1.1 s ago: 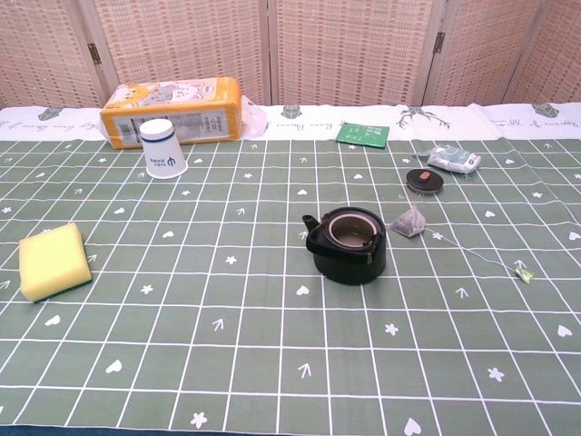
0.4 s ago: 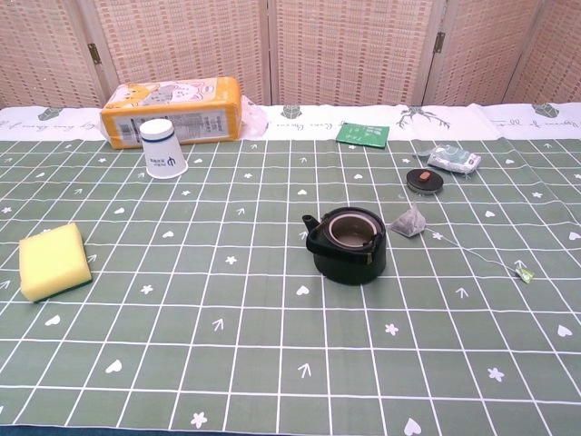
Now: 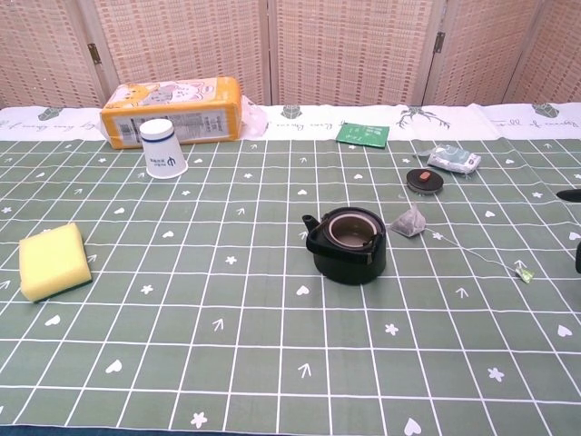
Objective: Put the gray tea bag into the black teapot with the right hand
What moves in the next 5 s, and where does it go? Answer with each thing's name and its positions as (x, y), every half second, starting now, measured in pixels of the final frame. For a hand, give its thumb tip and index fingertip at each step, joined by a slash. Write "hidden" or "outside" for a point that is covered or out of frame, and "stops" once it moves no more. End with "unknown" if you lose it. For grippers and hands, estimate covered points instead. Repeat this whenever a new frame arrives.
right robot hand: (579, 296)/(579, 271) (566, 287)/(543, 261) (539, 290)/(519, 264) (532, 286)/(512, 264) (531, 284)/(515, 268) (531, 283)/(522, 271) (527, 282)/(521, 269) (524, 281)/(521, 270) (530, 285)/(531, 276) (528, 284)/(533, 276) (528, 269)/(533, 261)

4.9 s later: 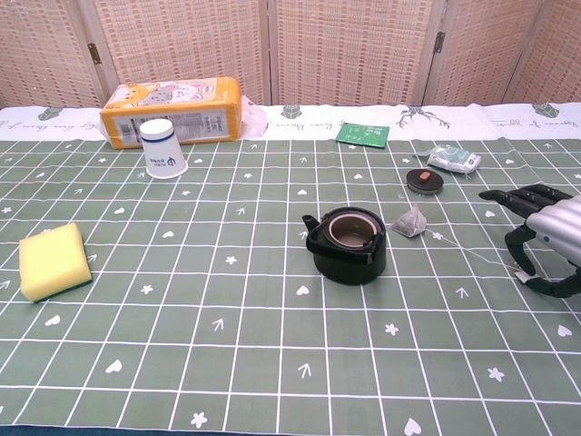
gray tea bag: (409, 223) (409, 223) (460, 219) (433, 209) (379, 192) (349, 198) (355, 228) (356, 237) (362, 237) stops
right robot hand: (527, 282)/(532, 273) (530, 220)/(536, 212) (522, 130)/(532, 120) (472, 88)/(482, 78) (412, 87)/(420, 76) (378, 94)/(386, 84) (373, 120)/(381, 110) (383, 149)/(391, 140) (437, 199)/(445, 191) (448, 233)/(423, 195) (512, 199)/(466, 123)

